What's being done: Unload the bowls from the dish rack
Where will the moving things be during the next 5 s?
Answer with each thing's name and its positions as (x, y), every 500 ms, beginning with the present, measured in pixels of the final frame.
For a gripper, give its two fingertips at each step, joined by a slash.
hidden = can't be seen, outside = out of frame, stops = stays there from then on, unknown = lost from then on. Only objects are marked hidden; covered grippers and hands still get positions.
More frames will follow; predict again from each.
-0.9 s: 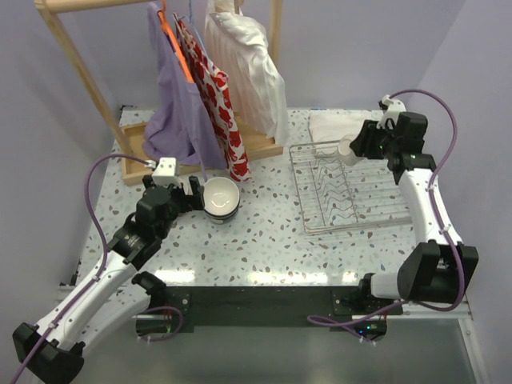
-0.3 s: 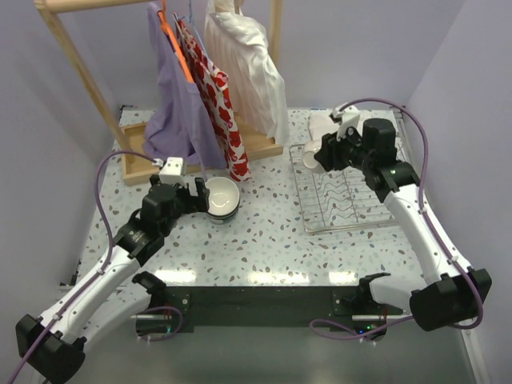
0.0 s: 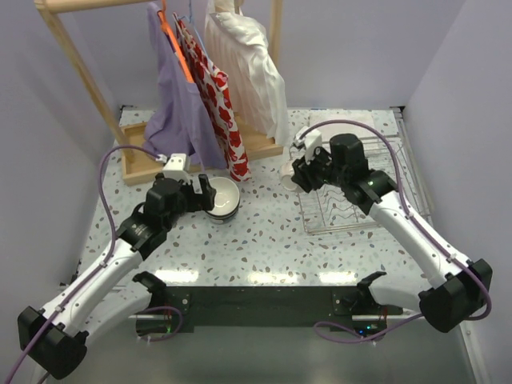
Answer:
small patterned flower-shaped bowl: (291, 176) (270, 198) (260, 206) (258, 211) (258, 211) (258, 211) (255, 211) (249, 210) (248, 211) (252, 220) hidden
robot's left gripper: (187, 188)/(214, 190) (204, 189)/(229, 189) (225, 191)/(245, 199) (245, 191)/(254, 208) (249, 198)/(252, 211) (252, 202)/(254, 212) (254, 209)/(254, 210) (253, 211)/(253, 211) (254, 211)/(255, 211) (270, 221)/(270, 221) (270, 237)/(271, 238)
robot's right gripper: (293, 177)/(302, 167) (272, 201)/(278, 188) (264, 209)/(268, 196) (261, 215)/(263, 201) (261, 215)/(263, 200) (259, 216)/(262, 201) (259, 221)/(260, 206) (259, 227)/(265, 197) (271, 212)/(286, 183) (293, 192)/(319, 171) (305, 187)/(335, 171)

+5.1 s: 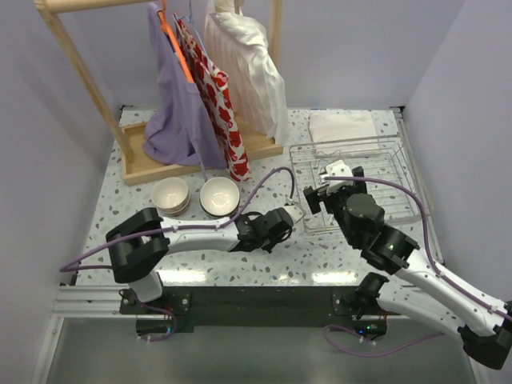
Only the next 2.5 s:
robot's left gripper: (271, 237)/(272, 238) (264, 231)/(278, 246) (240, 190)/(265, 202) (161, 169)/(193, 167) (82, 195)/(114, 182) (73, 206)/(104, 191)
robot's right gripper: (310, 186)/(341, 171) (315, 184)/(347, 171) (316, 181)/(348, 171) (359, 167)/(394, 169) (393, 177)/(433, 185) (397, 180)/(436, 188)

